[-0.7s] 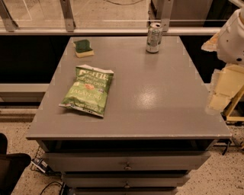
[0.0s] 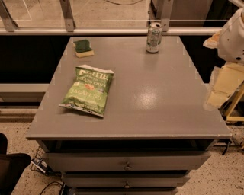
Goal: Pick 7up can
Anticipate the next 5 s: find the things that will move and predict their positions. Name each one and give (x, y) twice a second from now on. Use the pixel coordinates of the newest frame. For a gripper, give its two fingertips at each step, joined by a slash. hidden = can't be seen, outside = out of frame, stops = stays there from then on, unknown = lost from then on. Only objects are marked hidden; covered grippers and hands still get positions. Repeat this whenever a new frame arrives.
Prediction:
robot gripper: (208, 107)/(204, 45) (198, 93)/(206, 40) (188, 79)/(208, 35) (182, 70)/(209, 32) (181, 66)/(210, 29) (175, 55)/(204, 23) (168, 48)/(197, 21) (159, 42)/(189, 20) (150, 37)/(181, 19) (145, 37)/(176, 20) (143, 38)/(173, 24)

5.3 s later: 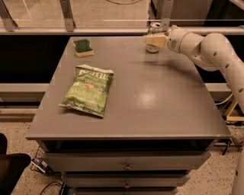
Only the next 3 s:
silver-green 7up can: (154, 38) (154, 38) (153, 38) (151, 38) (152, 34) (153, 29) (154, 24)
robot gripper: (144, 39)/(173, 27) (147, 39)/(167, 31) (149, 37)/(158, 31) (147, 37)/(156, 32) (148, 33)/(156, 28) (149, 28)/(157, 23) (151, 22)/(159, 17)

